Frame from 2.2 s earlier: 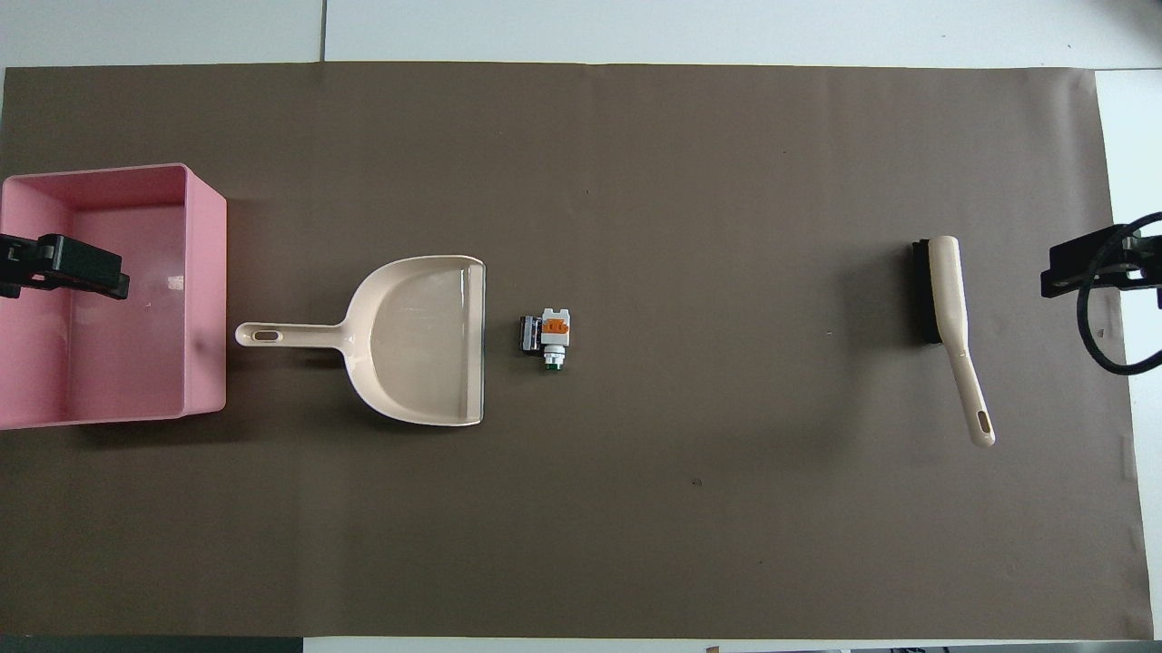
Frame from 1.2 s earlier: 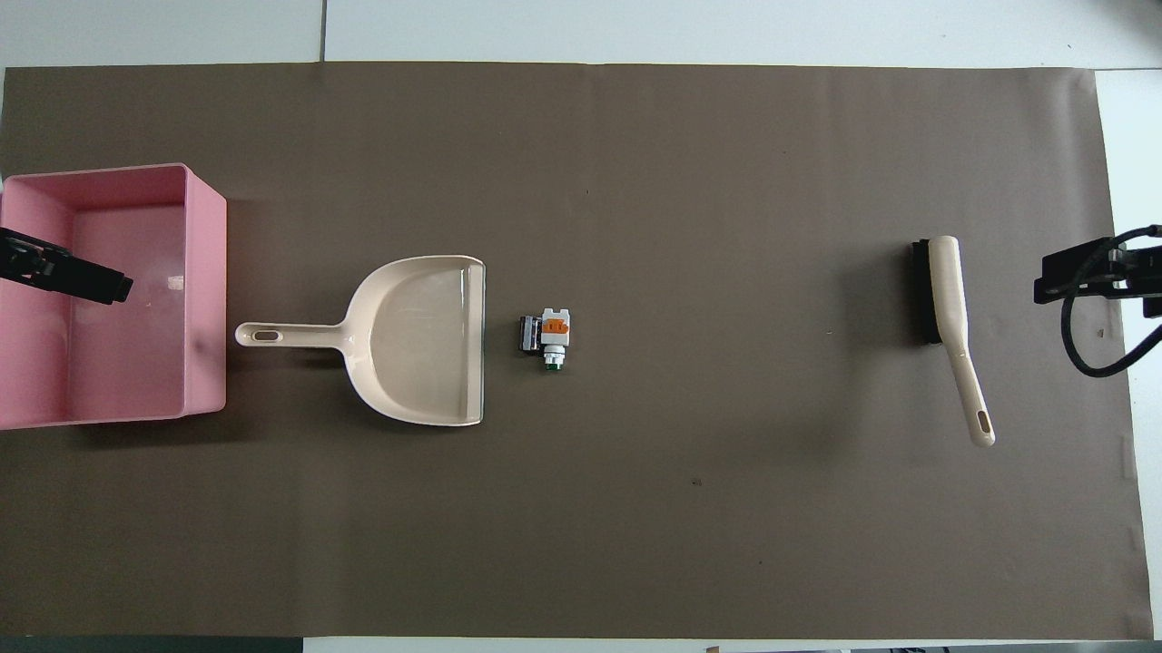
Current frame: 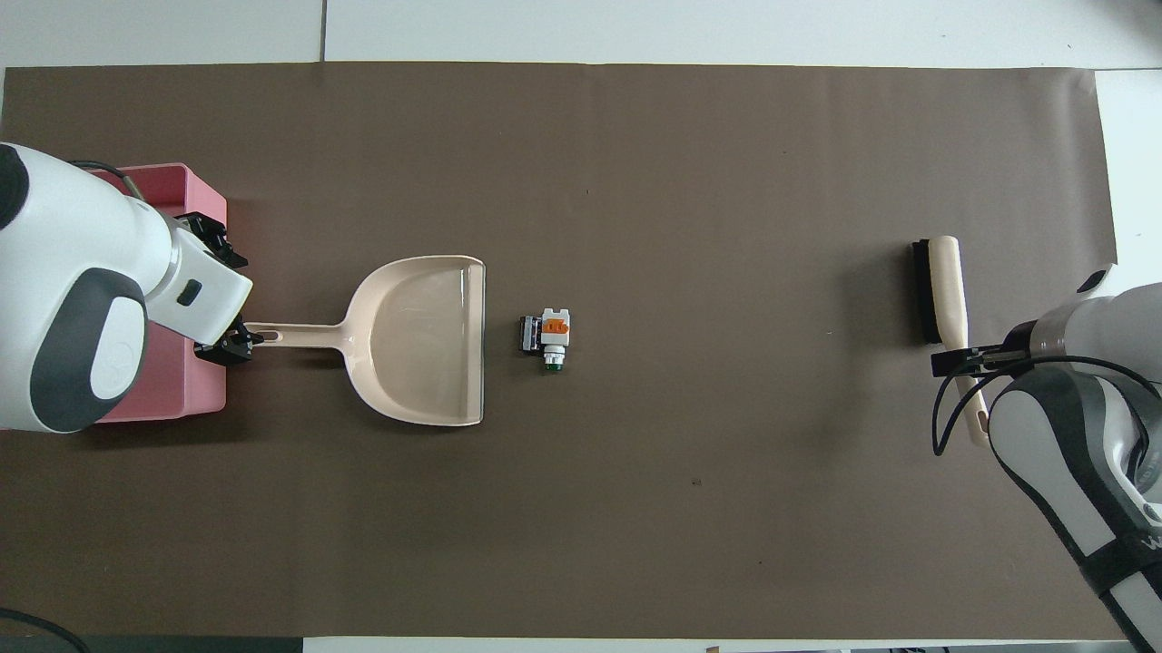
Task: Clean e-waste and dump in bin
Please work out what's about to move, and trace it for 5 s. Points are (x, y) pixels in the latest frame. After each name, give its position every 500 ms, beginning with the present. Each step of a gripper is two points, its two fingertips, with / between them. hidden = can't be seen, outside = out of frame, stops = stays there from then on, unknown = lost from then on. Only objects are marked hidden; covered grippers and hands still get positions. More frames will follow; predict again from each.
beige hand brush with black bristles: (951, 330) (951, 330) (950, 331) (928, 320) (839, 313) (698, 339) (604, 362) (555, 380) (480, 390) (456, 394) (507, 389)
small black electronic component: (530, 334) (530, 334) (530, 334) (530, 334) (530, 334) (530, 334) (530, 334) (507, 336) (433, 344) (401, 338) (389, 329)
grey push-button switch with orange and green parts: (556, 337) (556, 337) (556, 337) (556, 337) (556, 337) (556, 337) (555, 337) (531, 345) (455, 356) (424, 356) (424, 351)
robot's left gripper: (245, 333)/(229, 262) (294, 354)/(289, 289) (309, 359)/(303, 298) (310, 358)/(304, 299) (319, 345)/(317, 320) (311, 335)/(309, 312) (313, 335)/(315, 311) (328, 330)/(330, 307) stops
robot's right gripper: (1008, 361)/(939, 366) (1000, 373)/(937, 378) (976, 376)/(947, 378) (963, 374)/(945, 375) (865, 355)/(845, 356) (717, 386)/(697, 387) (615, 410)/(596, 411) (575, 425)/(557, 427) (473, 447)/(455, 449) (466, 441)/(446, 443) (498, 450)/(476, 452)

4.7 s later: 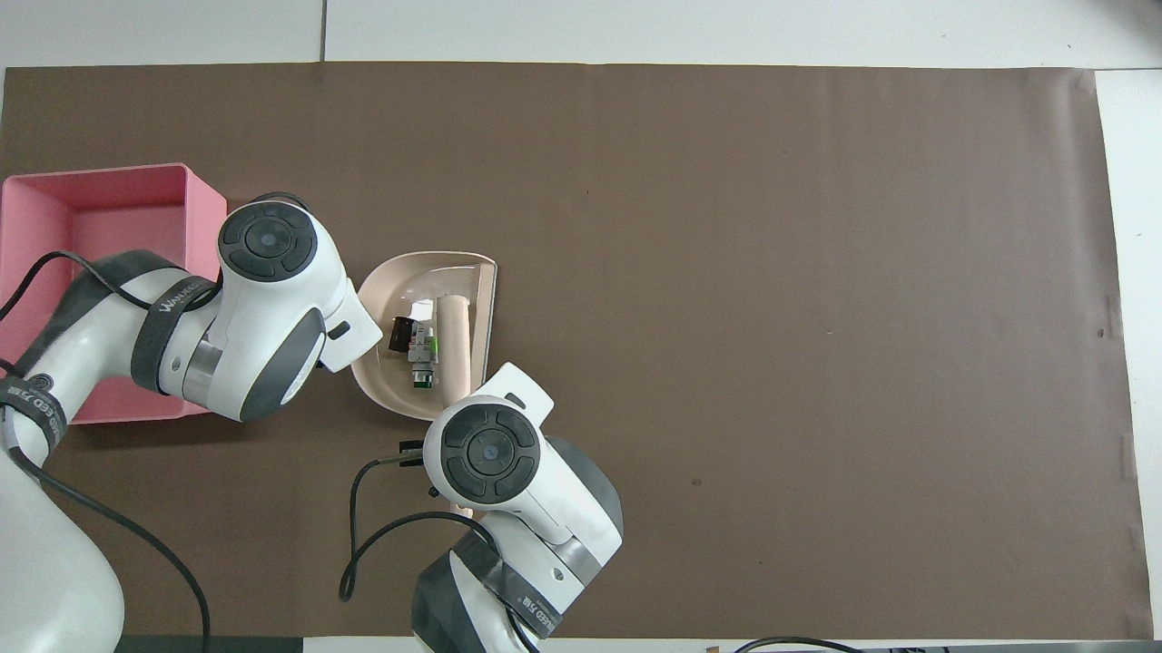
beige dustpan: (399, 334) (398, 328) (288, 305) (157, 283) (11, 275) (13, 270) (20, 282) (17, 283) (17, 283) (96, 285) (311, 320)
beige hand brush with black bristles: (457, 395) (537, 385) (766, 322) (937, 293) (972, 317) (960, 329) (955, 334) stops
small black electronic component: (399, 334) (383, 327) (275, 306) (146, 286) (4, 275) (44, 277) (145, 364) (180, 394) (180, 394) (180, 394) hidden
grey push-button switch with orange and green parts: (423, 354) (425, 350) (319, 329) (189, 310) (35, 301) (65, 296) (151, 303) (182, 305) (182, 305) hidden hidden
robot's left gripper: (320, 330)/(323, 308) (321, 328)/(323, 305) (237, 324)/(239, 299) (54, 291)/(56, 264) outside outside outside outside outside outside (211, 318)/(214, 292)
robot's right gripper: (469, 446)/(450, 448) (552, 439)/(530, 440) (794, 350)/(771, 350) (984, 346)/(964, 347) (992, 364)/(974, 364) (979, 376)/(960, 376) (977, 383)/(959, 384) (1000, 380)/(945, 384) (1027, 308)/(946, 314) (1128, 276)/(1022, 269) outside/(1100, 280)

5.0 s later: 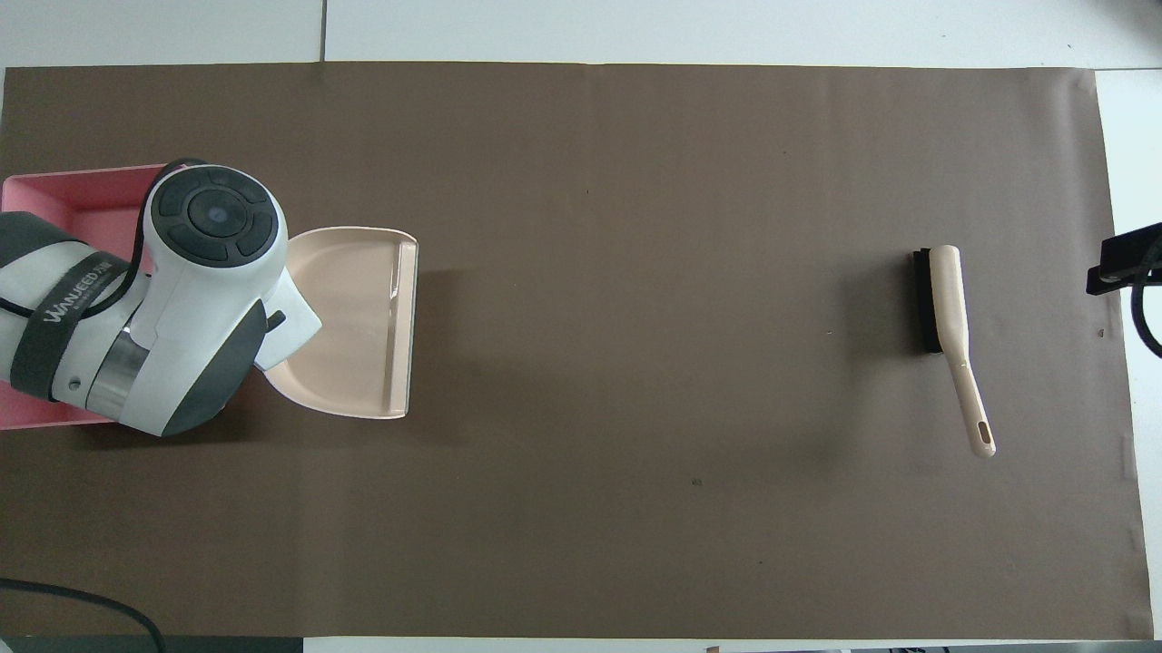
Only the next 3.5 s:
beige dustpan: (309, 319) (361, 325) (374, 331) stops
robot's left gripper: (203, 318)/(206, 291) (277, 325)/(279, 301) (301, 334)/(304, 312) (288, 351)/(285, 304) (273, 365)/(225, 310) (228, 340)/(155, 320) (106, 274)/(11, 274) (59, 278)/outside
robot's right gripper: outside/(1101, 279) outside/(1096, 284) outside/(1081, 293) outside/(1079, 295) outside/(1078, 298) outside/(1073, 290) outside/(1071, 285) outside/(1067, 275)

